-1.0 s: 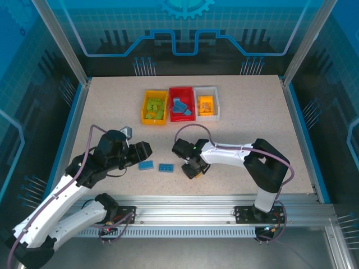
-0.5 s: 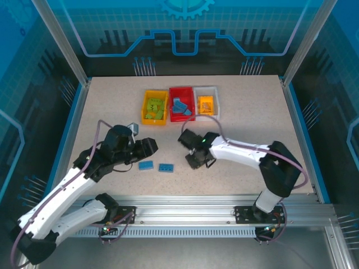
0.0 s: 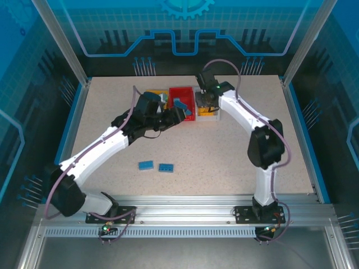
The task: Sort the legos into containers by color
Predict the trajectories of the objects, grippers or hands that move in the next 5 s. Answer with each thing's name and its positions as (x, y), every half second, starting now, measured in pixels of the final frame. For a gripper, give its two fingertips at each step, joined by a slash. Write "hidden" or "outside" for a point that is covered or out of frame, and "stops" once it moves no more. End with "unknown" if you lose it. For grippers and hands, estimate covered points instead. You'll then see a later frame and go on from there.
blue lego brick: (146, 165) (146, 165) (146, 165) (146, 165) (146, 164) (151, 156) (167, 128) (182, 101) (184, 101) stops
robot's left gripper: (175, 121)/(184, 116) (180, 114)/(189, 109) (157, 131)/(167, 124) (140, 169)/(147, 158) (144, 170)/(146, 158) (146, 161)/(147, 155) (165, 111)/(168, 107) (179, 97)/(184, 94) (175, 94)/(183, 88) (147, 112)/(155, 105) (133, 161)/(142, 156)
robot's right gripper: (201, 101)/(207, 101) (202, 102)/(211, 101) (198, 97)/(208, 95) (167, 164)/(176, 153) (165, 170)/(173, 158) (172, 159)/(182, 150) (199, 122)/(210, 121) (196, 117)/(207, 116) (194, 120)/(206, 119) (172, 170)/(181, 158) (167, 177)/(172, 164)

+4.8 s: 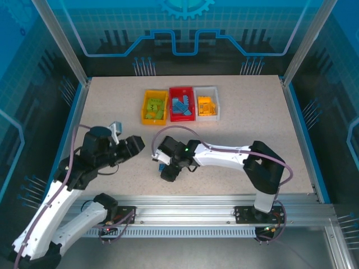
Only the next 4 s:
blue lego brick: (166, 168) (165, 168) (172, 144) (179, 119) (184, 105) stops
robot's left gripper: (135, 148)/(144, 142) (134, 165)/(143, 159) (140, 157)/(148, 151) (161, 130)/(168, 124) (165, 123)/(173, 117) (157, 128)/(165, 122) (122, 148)/(138, 137) (110, 139)/(130, 136) (111, 131)/(130, 128)
robot's right gripper: (166, 175)/(172, 161) (166, 173)/(169, 166) (167, 162)/(170, 157) (178, 108)/(183, 106) (179, 103)/(187, 101) (180, 101)/(190, 98) (232, 127)/(255, 129) (251, 143)/(272, 147) (237, 128)/(256, 128)

